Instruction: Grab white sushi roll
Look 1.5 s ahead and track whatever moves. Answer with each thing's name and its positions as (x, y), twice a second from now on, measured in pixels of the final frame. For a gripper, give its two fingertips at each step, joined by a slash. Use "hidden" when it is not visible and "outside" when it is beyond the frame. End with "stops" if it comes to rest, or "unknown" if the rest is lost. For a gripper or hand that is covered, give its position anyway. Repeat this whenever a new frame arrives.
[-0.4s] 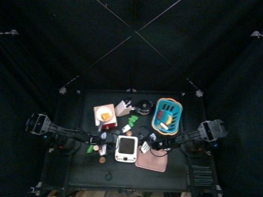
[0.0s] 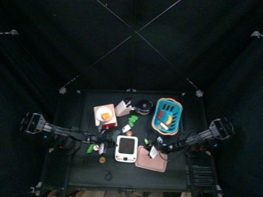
robot's left gripper: (118, 144)/(117, 147) (116, 141)/(116, 144) (113, 140)/(113, 143) (113, 140)/(113, 143)
robot's right gripper: (143, 149)/(144, 146) (153, 153)/(156, 145) (160, 153)/(163, 144) (161, 151)/(164, 143)

